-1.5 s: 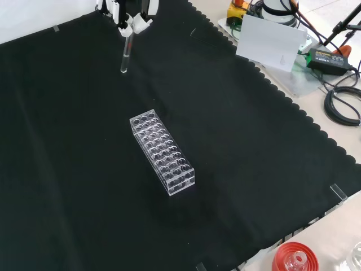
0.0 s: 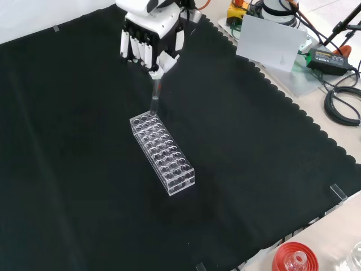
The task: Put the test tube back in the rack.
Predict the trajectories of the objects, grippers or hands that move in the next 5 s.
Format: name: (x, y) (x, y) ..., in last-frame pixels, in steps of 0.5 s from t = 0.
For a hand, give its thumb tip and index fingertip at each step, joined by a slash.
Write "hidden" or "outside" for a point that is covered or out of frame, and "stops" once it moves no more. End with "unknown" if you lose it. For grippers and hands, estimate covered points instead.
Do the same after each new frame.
clear glass test tube: (156, 94) (163, 112) (171, 130) (176, 145) (176, 153) (175, 159) (171, 157) (170, 158) (171, 161) (170, 164) (170, 168)
white five-fingered robot hand: (161, 70)/(159, 76) (168, 89)/(166, 95) (175, 108)/(173, 114) (179, 123)/(178, 130) (179, 132)/(178, 139) (178, 137)/(177, 145) (174, 136)/(172, 143) (173, 136)/(171, 143) (174, 140)/(172, 147) (173, 143)/(171, 151) (173, 148)/(171, 155)

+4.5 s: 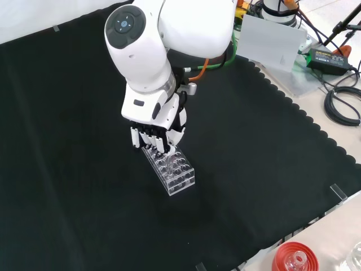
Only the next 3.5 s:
clear glass test tube: (170, 164) (170, 168) (170, 172) (169, 174) stops
white five-fingered robot hand: (173, 143)/(171, 151) (173, 148)/(171, 155) (172, 152)/(171, 159) (171, 155)/(169, 163) (171, 158)/(170, 165) (172, 159)/(170, 167) (173, 159)/(171, 167) (180, 161)/(159, 185)

